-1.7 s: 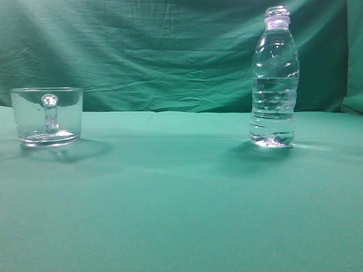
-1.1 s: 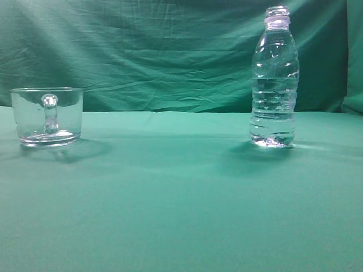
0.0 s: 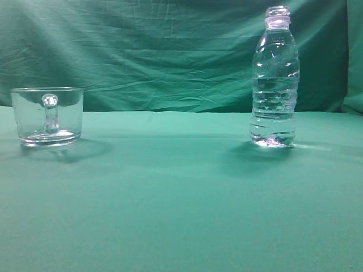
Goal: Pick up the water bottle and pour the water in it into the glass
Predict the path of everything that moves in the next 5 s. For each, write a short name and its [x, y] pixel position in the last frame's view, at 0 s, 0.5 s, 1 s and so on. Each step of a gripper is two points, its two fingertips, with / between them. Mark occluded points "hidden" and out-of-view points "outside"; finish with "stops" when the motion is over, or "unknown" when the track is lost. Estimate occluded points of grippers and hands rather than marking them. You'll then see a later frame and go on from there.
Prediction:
clear plastic water bottle: [275, 79] [275, 79] [275, 79] [275, 79] [275, 79] [273, 79] [260, 69] [227, 23] [182, 3] [132, 25] [109, 54]
robot's right gripper: outside outside outside [321, 18]/[338, 21] [256, 62]/[299, 67] [235, 79]/[275, 84] [246, 88]/[263, 90] [220, 58]/[237, 58] outside [124, 44]/[137, 40] [101, 78]/[110, 67]

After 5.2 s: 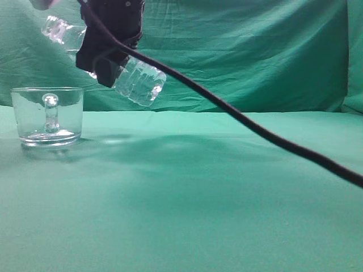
clear plastic water bottle: [105, 60] [116, 55] [124, 46] [120, 46] [116, 57] [117, 59] [119, 57] [121, 55] [121, 57] [140, 27] [209, 0]
robot's right gripper: [109, 77]/[116, 66] [123, 70]/[127, 57] [130, 61]/[131, 47] [127, 57]/[127, 43] [125, 74]/[124, 60] [126, 69]/[124, 55] [130, 66]/[127, 52] [131, 66]/[127, 52] [126, 83]/[129, 70] [130, 39]/[145, 34] outside

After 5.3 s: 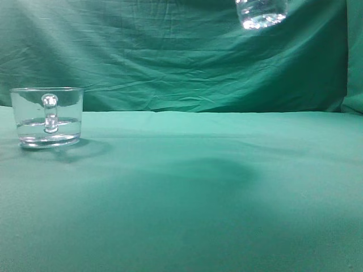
clear plastic water bottle: [255, 0] [280, 28] [272, 71] [272, 77] [270, 79] stops
robot's right gripper: outside [263, 40]/[280, 42] [248, 85]/[263, 84] [253, 90]/[268, 90] [243, 90]/[279, 92] [261, 14]/[301, 21] outside outside stops

